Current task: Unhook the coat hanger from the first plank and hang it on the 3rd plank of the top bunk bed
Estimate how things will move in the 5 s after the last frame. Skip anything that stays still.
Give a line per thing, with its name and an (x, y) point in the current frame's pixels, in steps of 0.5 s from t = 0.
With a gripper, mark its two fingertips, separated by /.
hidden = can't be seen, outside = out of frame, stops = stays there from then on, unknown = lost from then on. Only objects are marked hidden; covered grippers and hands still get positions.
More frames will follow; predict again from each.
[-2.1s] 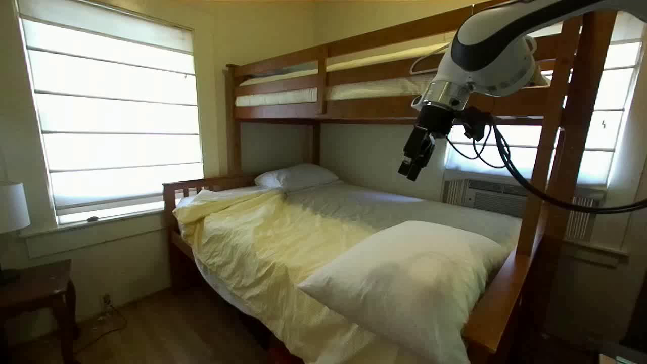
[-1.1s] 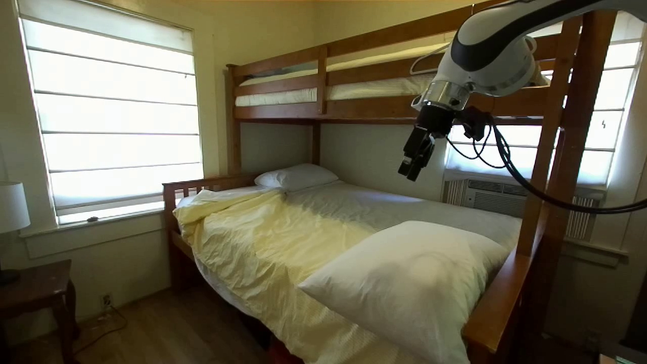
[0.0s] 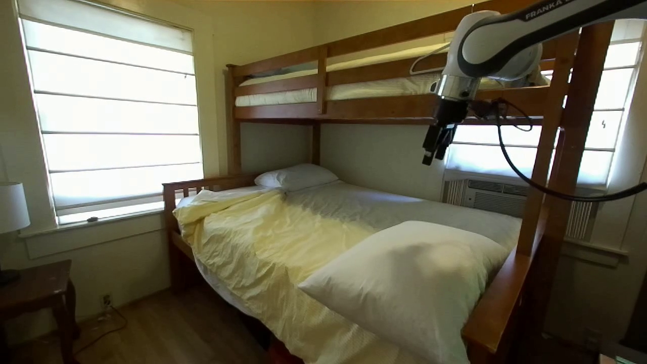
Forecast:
white coat hanger: (472, 50) (472, 50) (472, 50) (472, 50) (472, 50) (472, 50) (472, 48) (471, 44) (469, 38) (452, 28) (424, 34)
gripper: (439, 158)/(427, 164) (464, 127)/(451, 139) (487, 105)/(478, 124) (494, 95)/(486, 116) (510, 53)/(504, 80) (519, 42)/(511, 70) (521, 44)/(513, 68) (516, 50)/(513, 59) (509, 53)/(508, 56) (499, 35)/(498, 39) (465, 41)/(465, 45)

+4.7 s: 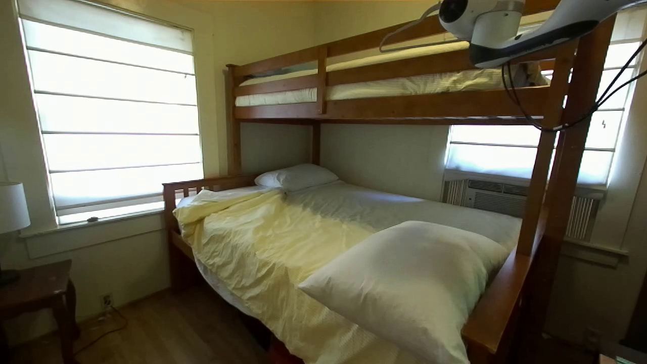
white coat hanger: (439, 26) (411, 41) (410, 55) (412, 68) (412, 81) (411, 94) (410, 107) (412, 113) (419, 119) (423, 118) (425, 117)
gripper: (482, 35)/(482, 38) (454, 47)/(454, 51) (445, 60)/(444, 64) (450, 74)/(450, 78) (449, 78)/(450, 81) (429, 108)/(429, 112) (435, 124)/(435, 128) (441, 131)/(440, 134) (448, 134)/(448, 137) (453, 135)/(452, 138) (455, 136)/(454, 139)

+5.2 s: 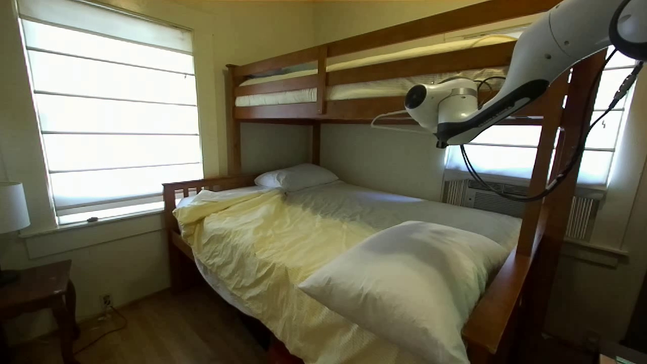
white coat hanger: (426, 117) (419, 123) (418, 122) (420, 117) (420, 115) (418, 116) (415, 120) (412, 123) (411, 126) stops
gripper: (454, 136)/(453, 139) (441, 149)/(440, 152) (439, 154)/(438, 156) (450, 138)/(448, 141) (450, 138)/(449, 140) (449, 137)/(448, 140) (436, 146)/(435, 148) (428, 151)/(426, 154) (432, 141)/(427, 152) (407, 117)/(402, 136) (412, 101)/(401, 119)

